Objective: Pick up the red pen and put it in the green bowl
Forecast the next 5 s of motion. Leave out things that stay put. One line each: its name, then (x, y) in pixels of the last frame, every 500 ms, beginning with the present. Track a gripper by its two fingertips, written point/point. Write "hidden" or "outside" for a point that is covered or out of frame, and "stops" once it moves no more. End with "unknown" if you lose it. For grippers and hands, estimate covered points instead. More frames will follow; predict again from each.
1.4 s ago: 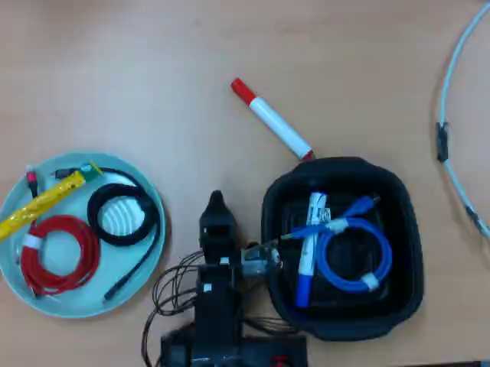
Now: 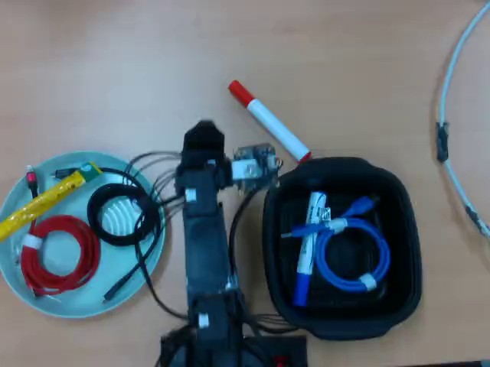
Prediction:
white marker pen with red cap: (270, 122) (270, 122) (270, 122) (270, 122) (272, 120) (270, 122) (271, 121) (264, 122) (253, 124) (242, 127) (201, 132)
gripper: (207, 120)/(203, 157) (231, 97)/(219, 130) (264, 101)/(244, 127) (279, 102)/(257, 126) (278, 113)/(258, 135) (276, 121)/(256, 142) (274, 120)/(255, 140) (268, 126)/(254, 141) (256, 139)/(254, 141) (249, 142)/(247, 144) (208, 131)/(207, 133)

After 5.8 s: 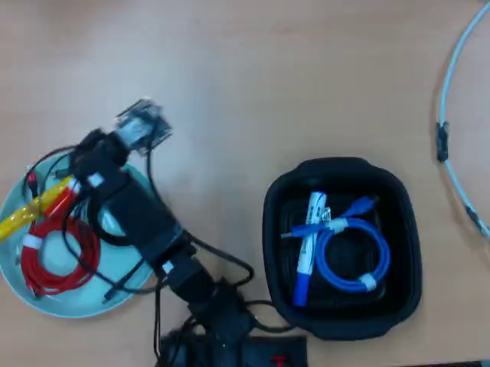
white marker pen with red cap: (86, 174) (42, 220) (33, 221) (31, 221) (43, 221) (55, 222) (55, 219) (54, 214) stops
gripper: (97, 156)/(100, 158) (51, 198)/(54, 200) (31, 200)/(35, 202) (26, 198)/(29, 200) (51, 211)/(54, 213) (52, 212)/(55, 214) (44, 210)/(69, 222) (48, 191)/(79, 211) (116, 131)/(136, 162) (184, 137)/(192, 168) (207, 174)/(209, 204)

